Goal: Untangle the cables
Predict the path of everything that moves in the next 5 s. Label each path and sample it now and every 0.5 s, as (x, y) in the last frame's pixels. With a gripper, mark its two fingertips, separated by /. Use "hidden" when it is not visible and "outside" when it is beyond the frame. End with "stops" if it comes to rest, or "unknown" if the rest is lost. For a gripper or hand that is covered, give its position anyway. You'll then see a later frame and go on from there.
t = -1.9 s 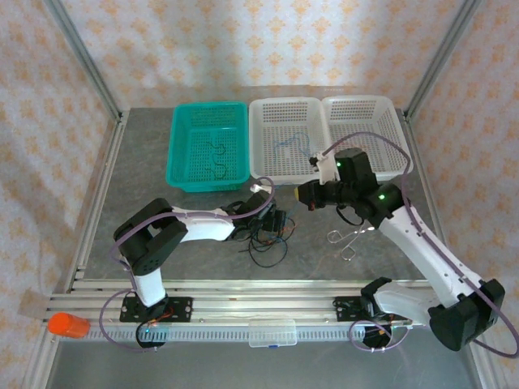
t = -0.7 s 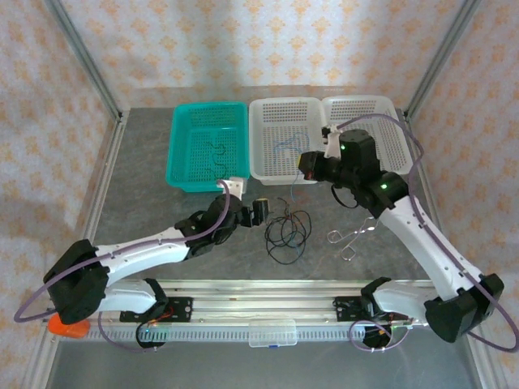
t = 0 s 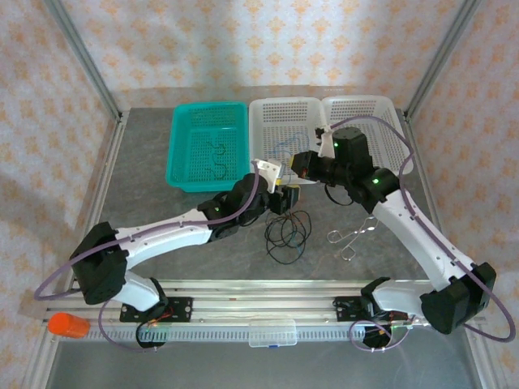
thin blue cable: (294, 216) (291, 218) (288, 216) (287, 212) (284, 204) (277, 185) (270, 166) (276, 165) stops
thin red cable: (294, 211) (292, 208) (289, 205) (286, 203) (280, 204) (269, 206) (259, 207) stops
robot's left gripper: (280, 180)/(297, 187) (288, 182)/(289, 182) (281, 173)/(281, 173) (283, 173)/(283, 173) (285, 173)/(285, 173) (287, 161)/(287, 161) (271, 132)/(271, 132) (268, 123)/(268, 123) (281, 140)/(281, 140) (284, 142)/(285, 142) (285, 140)/(285, 140)
robot's right gripper: (291, 162)/(291, 162) (294, 161)/(295, 161) (312, 159)/(334, 164) (295, 178)/(313, 183) (285, 184)/(301, 191) (281, 203)/(293, 208) (288, 207)/(300, 211) (311, 176)/(332, 174) (291, 160)/(312, 143) (276, 162)/(286, 150) (278, 154)/(279, 154)

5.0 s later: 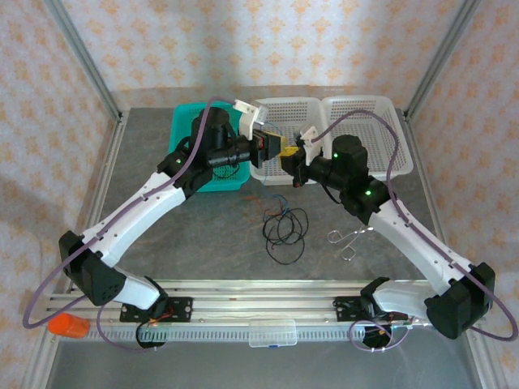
thin blue cable: (279, 168) (286, 160) (290, 150) (293, 139) (296, 135) (297, 138) (298, 141) stops
robot's left gripper: (285, 140)/(285, 140) (265, 127)/(285, 133) (233, 140)/(261, 142) (226, 159)/(254, 161) (223, 162)/(251, 163) (223, 167)/(250, 169) (238, 199)/(259, 203) (240, 216)/(256, 218) (231, 202)/(245, 199) stops
robot's right gripper: (278, 154)/(278, 154) (294, 152)/(295, 152) (304, 124)/(304, 124) (295, 105)/(295, 105) (292, 116)/(293, 116) (285, 111)/(299, 111) (290, 138)/(305, 137) (284, 212)/(297, 207) (265, 246)/(276, 236) (267, 249)/(275, 241) (271, 244)/(271, 244)

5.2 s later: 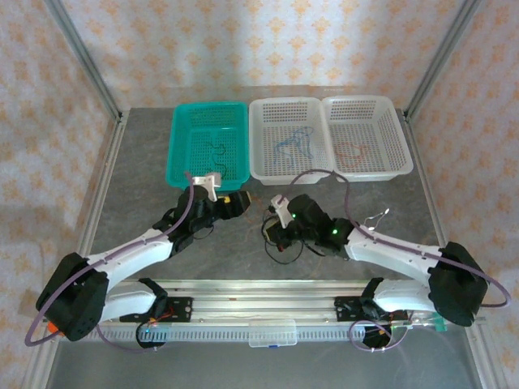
black cable: (282, 237) (280, 232) (280, 231) (280, 230) (280, 230) (279, 228) (280, 218) (282, 204) (281, 196) (270, 175) (244, 149)
robot's left gripper: (229, 198)/(248, 195) (239, 198)/(258, 201) (257, 204)/(270, 210) (264, 200)/(272, 204) (267, 203)/(271, 205) (273, 203)/(274, 203) (271, 191)/(271, 191) (274, 169)/(274, 169) (278, 166)/(278, 166) (267, 140)/(267, 140) (222, 106)/(222, 106)
robot's right gripper: (267, 231)/(267, 231) (277, 197)/(277, 197) (275, 196)/(275, 196) (273, 194)/(273, 194) (272, 194)/(272, 194) (272, 194)/(272, 194) (284, 177)/(296, 173) (288, 192)/(301, 186) (284, 187)/(294, 183) (287, 179)/(295, 178) (289, 176)/(300, 175)

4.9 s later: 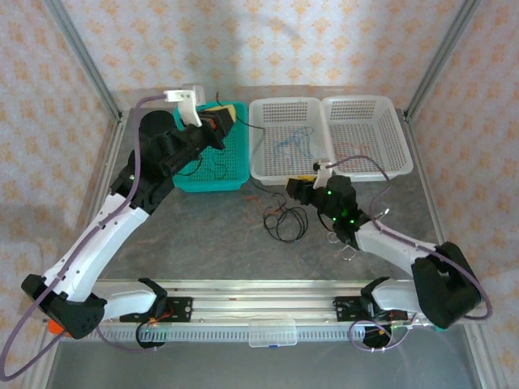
black cable: (254, 152) (206, 135) (204, 140) (209, 146) (215, 152) stops
black cable: (282, 219) (282, 219) (282, 219) (282, 219) (282, 219) (282, 219) (282, 219) (286, 218) (291, 217) (300, 213) (305, 209)
black cable: (288, 222) (288, 222) (288, 222) (288, 222) (288, 222) (288, 222) (288, 222) (290, 222) (293, 222) (300, 224) (306, 226)
thin red cable: (259, 207) (259, 207) (259, 207) (259, 207) (259, 207) (259, 207) (259, 207) (260, 207) (261, 207) (265, 208) (271, 210)
robot's left gripper: (232, 108)/(232, 108) (197, 97)/(197, 97) (201, 96)/(201, 96) (214, 129)/(216, 129) (205, 132)/(229, 129) (204, 141)/(230, 141) (228, 183)/(249, 182) (234, 179)/(255, 179) (234, 181)/(255, 181) (246, 171)/(266, 173) (253, 185)/(272, 188)
robot's right gripper: (288, 179)/(298, 178) (292, 159)/(312, 159) (297, 150)/(324, 154) (297, 159)/(325, 163) (300, 165)/(325, 167) (294, 195)/(314, 196) (283, 216)/(298, 221) (278, 216)/(290, 221) (281, 216)/(281, 216) (303, 201)/(303, 201) (299, 205)/(299, 205)

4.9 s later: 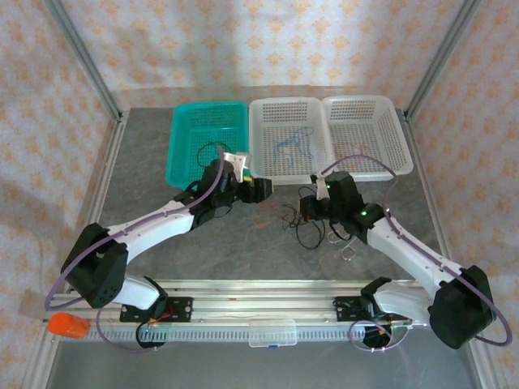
black cable: (305, 211) (303, 200) (299, 196) (293, 197) (290, 197) (289, 196) (286, 191) (282, 182) (278, 173) (260, 159) (226, 142)
black cable: (306, 227) (305, 223) (302, 222) (298, 221) (295, 221) (295, 222) (293, 220) (291, 219) (288, 218) stops
thin red cable: (270, 211) (273, 208) (273, 208) (271, 209) (269, 209) (268, 208) (265, 207) (263, 207) stops
robot's left gripper: (251, 180)/(271, 183) (258, 192)/(275, 196) (264, 183)/(279, 190) (269, 186)/(283, 195) (277, 191)/(285, 196) (280, 191)/(280, 191) (274, 180)/(275, 180) (275, 171)/(275, 171) (277, 169)/(277, 169) (257, 140)/(257, 140) (232, 118)/(232, 118)
robot's right gripper: (301, 204)/(301, 204) (296, 188)/(296, 188) (284, 174)/(285, 174) (280, 174)/(280, 174) (278, 172)/(278, 172) (279, 171)/(279, 171) (300, 162)/(320, 167) (286, 203)/(301, 198) (274, 194)/(288, 190) (300, 190)/(316, 189) (305, 172)/(328, 177)

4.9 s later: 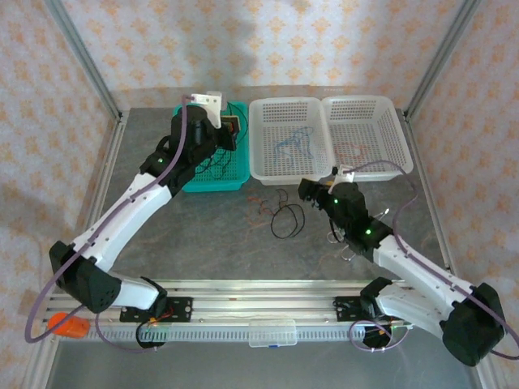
black cable: (228, 142) (218, 145) (219, 147) (220, 150) stops
black cable: (287, 216) (287, 216) (287, 216) (287, 216) (287, 216) (287, 216) (287, 216) (287, 217) (287, 218) (285, 213) (282, 200)
robot's left gripper: (235, 119)/(235, 119) (227, 122)/(228, 122) (226, 128)/(226, 128) (211, 136)/(229, 135) (229, 148)/(247, 148) (239, 167)/(256, 168) (244, 165)/(261, 166) (244, 165)/(261, 166) (244, 165)/(261, 166) (248, 160)/(265, 161) (255, 169)/(273, 172)
robot's right gripper: (305, 180)/(327, 183) (303, 159)/(327, 165) (302, 158)/(326, 164) (297, 165)/(321, 169) (291, 194)/(307, 193) (302, 215)/(315, 215) (297, 221)/(304, 222) (293, 226)/(300, 227) (296, 227)/(299, 228) (291, 217)/(292, 217) (296, 196)/(296, 196)

